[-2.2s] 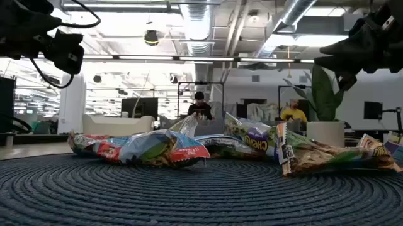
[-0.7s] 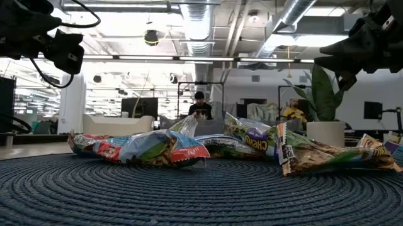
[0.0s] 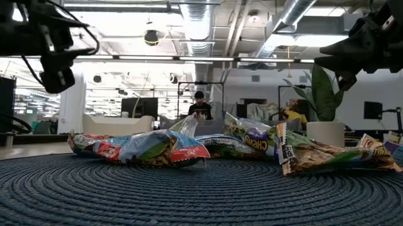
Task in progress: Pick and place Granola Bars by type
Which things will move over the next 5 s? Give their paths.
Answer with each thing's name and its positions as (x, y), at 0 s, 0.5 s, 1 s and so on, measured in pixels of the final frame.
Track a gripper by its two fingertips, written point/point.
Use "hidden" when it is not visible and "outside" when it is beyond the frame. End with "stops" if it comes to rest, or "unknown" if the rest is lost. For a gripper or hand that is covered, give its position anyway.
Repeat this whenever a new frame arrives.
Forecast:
blue granola bar: (395, 151) (395, 151) (395, 151) (395, 151) (395, 151) (395, 149) (395, 148) (376, 140) (324, 116) (259, 87) hidden
robot's left gripper: (95, 51)/(90, 31) (105, 61)/(105, 45) (107, 53)/(106, 36) (119, 29)/(120, 13) (133, 43)/(138, 28) (131, 47)/(136, 32) (131, 48)/(136, 32) (131, 48)/(136, 33) (131, 48)/(136, 34) stops
robot's right gripper: (319, 52)/(314, 61) (319, 43)/(314, 53) (319, 15)/(315, 27) (306, 24)/(306, 36) (375, 79)/(368, 86) outside outside/(394, 165) (396, 164)/(390, 163) (271, 111)/(272, 112) (246, 89)/(249, 89) (251, 92)/(256, 93)

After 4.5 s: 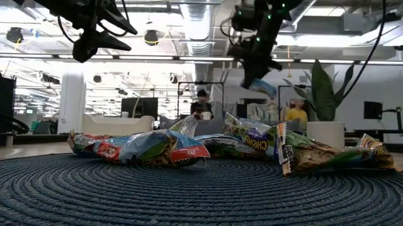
purple Chewy granola bar: hidden hidden hidden hidden hidden (286, 136) (275, 121) (262, 105) (254, 94) hidden hidden
robot's left gripper: (131, 49)/(137, 35) (132, 50)/(137, 36) (132, 50)/(137, 36) (132, 48)/(136, 34) (127, 41)/(125, 25) (124, 44)/(122, 28) (124, 44)/(122, 28) (125, 44)/(123, 29) (128, 47)/(130, 33) (129, 49)/(132, 36) (129, 50)/(132, 36)
robot's right gripper: (246, 89)/(249, 89) (251, 92)/(256, 93) (237, 78)/(245, 86) (252, 66)/(260, 78) (260, 85)/(273, 97) (259, 138)/(274, 143) (261, 141)/(267, 143) (244, 110)/(248, 112) (244, 96)/(246, 97) (252, 101)/(256, 102) (241, 93)/(250, 100)

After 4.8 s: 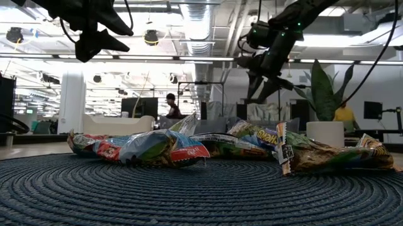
purple Chewy granola bar: (263, 137) (263, 137) (263, 137) (263, 137) (261, 138) (262, 136) (234, 105) (222, 85) (263, 97) (265, 98) hidden
robot's right gripper: (248, 99)/(256, 103) (239, 81)/(247, 92) (253, 76)/(265, 90) (252, 127)/(266, 136) (245, 136)/(257, 143) (250, 141)/(250, 141) (224, 109)/(224, 109) (220, 85)/(220, 85) (257, 96)/(258, 96) (259, 96)/(259, 96) (253, 96)/(260, 97)

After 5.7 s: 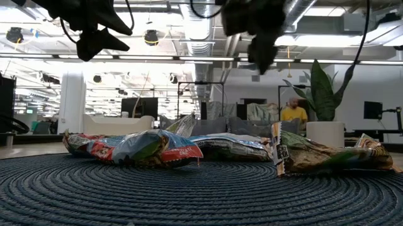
orange and green granola bar: (329, 155) (329, 155) (329, 155) (329, 154) (294, 127) (235, 85) (198, 68) (196, 82) hidden hidden hidden
robot's left gripper: (129, 49)/(131, 35) (128, 47)/(129, 33) (127, 48)/(130, 32) (124, 51)/(128, 35) (125, 51)/(129, 35) (129, 53)/(134, 39) (134, 47)/(139, 33) (133, 47)/(139, 33) (133, 47)/(139, 34) (133, 44)/(136, 29) (133, 94)/(139, 80)
robot's right gripper: (266, 62)/(263, 73) (364, 61)/(337, 79) (327, 99)/(305, 110) (332, 176)/(307, 175) (286, 139)/(284, 140) (190, 49)/(191, 51) (186, 62)/(188, 63) (192, 79)/(195, 82) (192, 76)/(199, 83) (211, 48)/(214, 57) (264, 13)/(262, 26)

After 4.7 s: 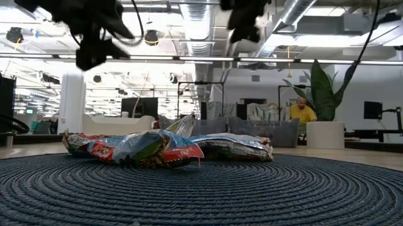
silver and green granola bar: (162, 135) (162, 135) (162, 135) (165, 132) (167, 129) (170, 99) (173, 82) (183, 89) (194, 90) hidden hidden
robot's left gripper: (131, 59)/(134, 42) (129, 121)/(137, 107) (137, 149)/(144, 147) (141, 152)/(147, 152) (141, 151)/(144, 151) (164, 98)/(166, 96) (173, 85)/(175, 84) (183, 95)/(184, 94) (189, 97)/(191, 96) (196, 95)/(201, 89) (206, 75)/(207, 68)
robot's right gripper: (230, 30)/(231, 41) (276, 9)/(273, 21) (288, 1)/(284, 14) outside/(262, 3) outside/(262, 3) (240, 7)/(240, 14) (227, 21)/(231, 25) (228, 29)/(232, 32) (228, 30)/(233, 33) (229, 30)/(233, 33) (245, 23)/(246, 29)

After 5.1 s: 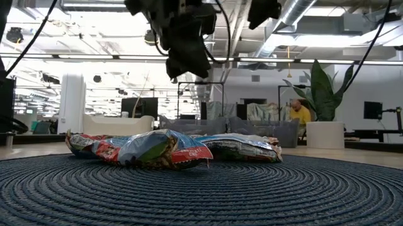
silver and orange granola bar: (240, 144) (240, 144) (240, 144) (240, 144) (242, 144) (261, 123) (234, 114) (208, 101) (195, 113) (193, 126) (193, 126)
robot's left gripper: (207, 76)/(208, 70) (217, 117)/(219, 112) (218, 122)/(222, 117) (218, 139)/(220, 136) (217, 151)/(219, 151) (238, 126)/(240, 126) (216, 113)/(219, 113) (191, 100)/(193, 100) (185, 103)/(190, 103) (208, 91)/(211, 84) (208, 70)/(205, 60)
robot's right gripper: (250, 22)/(251, 28) outside/(274, 8) (301, 6)/(297, 16) (332, 22)/(327, 34) (326, 21)/(320, 33) (316, 19)/(312, 31) (287, 21)/(286, 31) (279, 27)/(279, 36) (277, 31)/(277, 39) (279, 28)/(279, 37) (283, 24)/(282, 34)

